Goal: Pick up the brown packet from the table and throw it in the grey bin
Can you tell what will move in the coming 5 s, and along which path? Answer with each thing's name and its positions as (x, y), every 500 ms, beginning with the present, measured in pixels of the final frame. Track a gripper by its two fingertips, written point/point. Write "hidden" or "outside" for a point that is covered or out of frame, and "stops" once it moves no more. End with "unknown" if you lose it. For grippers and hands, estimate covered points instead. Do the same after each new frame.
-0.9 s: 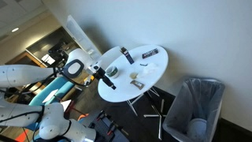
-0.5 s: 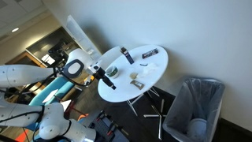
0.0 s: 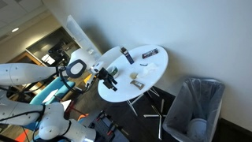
brown packet: (137, 84) (137, 84) (137, 84) (137, 84) (138, 84) (138, 83) (140, 82) (145, 83) (157, 88) (166, 91) (174, 94)
gripper: (117, 90)/(117, 84) (122, 91)/(125, 83) (129, 89)/(133, 79) (133, 88)/(137, 78) (135, 88)/(138, 78) (138, 86)/(139, 81) (138, 83)/(138, 83) (144, 84)/(144, 84) (157, 91)/(157, 91) (166, 95)/(166, 94) (169, 95)/(169, 95)

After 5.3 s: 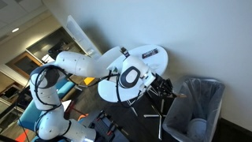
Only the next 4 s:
brown packet: (179, 95) (184, 108) (190, 120) (195, 131) hidden hidden hidden hidden hidden
gripper: (176, 97)/(176, 96) (185, 98)/(185, 98) (191, 99)/(192, 95) (192, 103)/(193, 92) (192, 103)/(194, 90) (181, 96)/(185, 82) (157, 92)/(163, 79) (141, 87)/(146, 74) (134, 83)/(138, 72)

